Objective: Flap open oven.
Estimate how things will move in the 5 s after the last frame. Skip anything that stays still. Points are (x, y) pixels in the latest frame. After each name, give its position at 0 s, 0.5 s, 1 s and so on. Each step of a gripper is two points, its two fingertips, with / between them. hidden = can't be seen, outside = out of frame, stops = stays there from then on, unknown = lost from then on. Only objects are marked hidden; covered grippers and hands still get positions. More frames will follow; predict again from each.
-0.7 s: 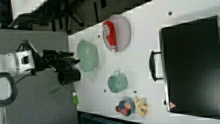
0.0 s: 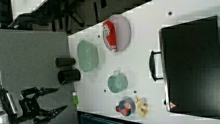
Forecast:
oven door with black handle: (161, 65) (161, 65) (161, 65) (161, 65) (161, 65) (161, 65) (161, 65) (161, 65) (158, 65) (155, 65) (154, 65)
black robot gripper: (58, 89)/(67, 106) (73, 91)/(77, 98) (94, 91)/(96, 94) (116, 86)/(117, 88) (140, 76)/(138, 77) (153, 69)/(150, 70) (160, 66)/(156, 67) (162, 67)/(160, 67) (156, 67)/(154, 67) (149, 67)/(147, 67) (147, 67)/(144, 67)

